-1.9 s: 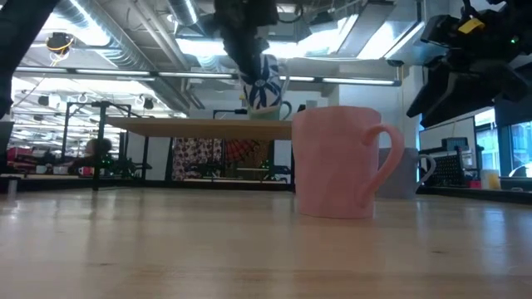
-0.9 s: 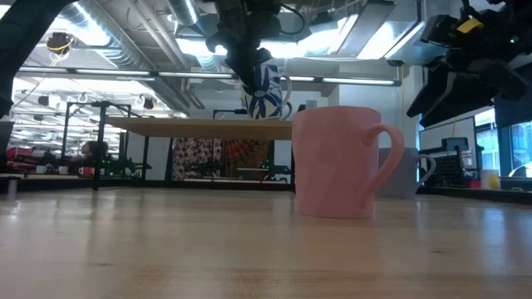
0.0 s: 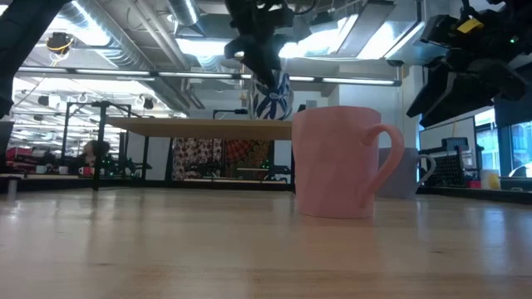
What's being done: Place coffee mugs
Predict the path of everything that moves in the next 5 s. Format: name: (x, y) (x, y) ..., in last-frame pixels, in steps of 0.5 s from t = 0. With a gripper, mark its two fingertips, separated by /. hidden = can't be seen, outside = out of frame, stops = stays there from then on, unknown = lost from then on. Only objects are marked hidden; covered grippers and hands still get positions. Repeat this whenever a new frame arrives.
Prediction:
pink mug: (341, 162) (341, 162) (341, 162) (341, 162) (341, 162) (341, 162) (334, 140) (322, 102) (310, 65) (301, 58) (277, 43)
robot's left gripper: (281, 82)/(274, 84) (283, 67)/(276, 70) (280, 44)/(275, 49) outside outside outside outside outside outside outside outside
robot's right gripper: (425, 117)/(414, 108) (426, 117)/(414, 109) (425, 116)/(413, 108) (403, 94)/(387, 94) (406, 65)/(360, 62) (409, 120)/(354, 106) (382, 133)/(368, 128) (369, 99)/(368, 98) (347, 38)/(346, 38) (333, 35)/(333, 35) (311, 16)/(311, 16)

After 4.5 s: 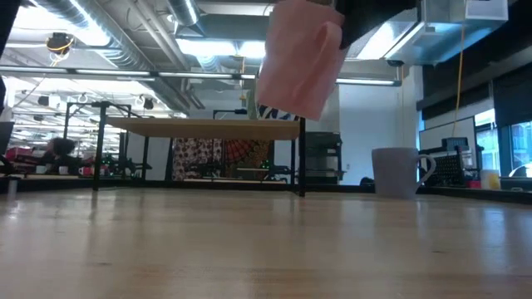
pink mug: (301, 58) (277, 43) (284, 43) (290, 42) (297, 42) (303, 41) (264, 74) (231, 60) (215, 73) (215, 87) (216, 94)
robot's left gripper: outside outside outside/(246, 1) (256, 4)/(254, 4) (258, 9)/(258, 9) (259, 14)/(259, 14) (240, 40)/(240, 40) (209, 25)/(209, 25) (216, 57)/(216, 57) (212, 66)/(212, 66) (218, 79)/(218, 79)
robot's right gripper: (333, 35)/(333, 35) (311, 16)/(311, 16) outside outside (318, 1)/outside (334, 7)/(305, 2) outside outside stops

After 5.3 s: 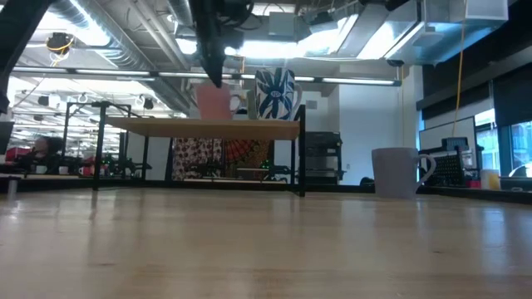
robot's left gripper: (220, 87)/(220, 87) (223, 87)/(223, 87) (225, 91)/(225, 91) (228, 88)/(230, 88) (234, 69)/(237, 69) outside outside stops
robot's right gripper: outside outside outside outside outside (430, 83)/(414, 76) (433, 137)/(416, 127) (442, 158)/(437, 149) (421, 159)/(420, 152) (433, 172)/(432, 166) (426, 169)/(426, 169)

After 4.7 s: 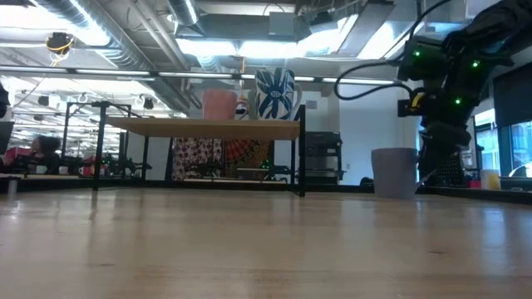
grey mug: (399, 173) (399, 173) (399, 173) (399, 173) (399, 173) (399, 173) (390, 160) (365, 106) (341, 52) (318, 17) (304, 10)
robot's right gripper: (428, 172)/(427, 167) (425, 168)/(425, 168) (416, 116)/(416, 116) (438, 129)/(435, 125) (431, 153)/(427, 144) (431, 161)/(428, 156) (427, 161)/(427, 160) (413, 121)/(412, 121) (374, 22)/(374, 22) (344, 11)/(343, 11) outside

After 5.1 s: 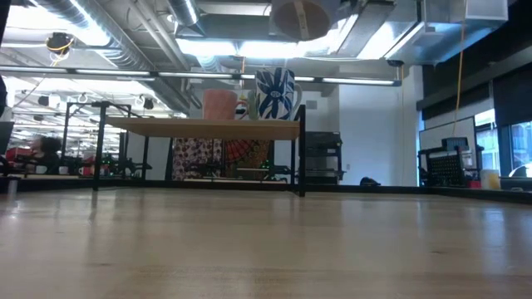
grey mug: (305, 8) (312, 8) (321, 13) (324, 9) (332, 3) (338, 0) (310, 15) (246, 23) (211, 44) (211, 74) (213, 88)
robot's left gripper: outside outside outside outside outside outside outside (214, 7)/(213, 7) (201, 33)/(200, 32) (210, 70)/(210, 70) (211, 78)/(211, 78)
robot's right gripper: outside outside (355, 1)/(354, 1) outside outside outside outside outside outside stops

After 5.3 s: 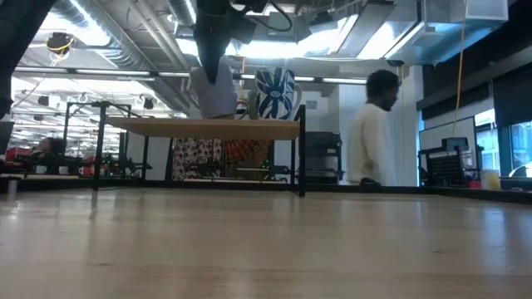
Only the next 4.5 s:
robot's left gripper: (212, 83)/(212, 83) (212, 87)/(212, 87) (213, 88)/(212, 87) (221, 88)/(221, 88) (219, 87)/(218, 87) (218, 84)/(214, 85) (214, 59)/(210, 60) outside outside outside

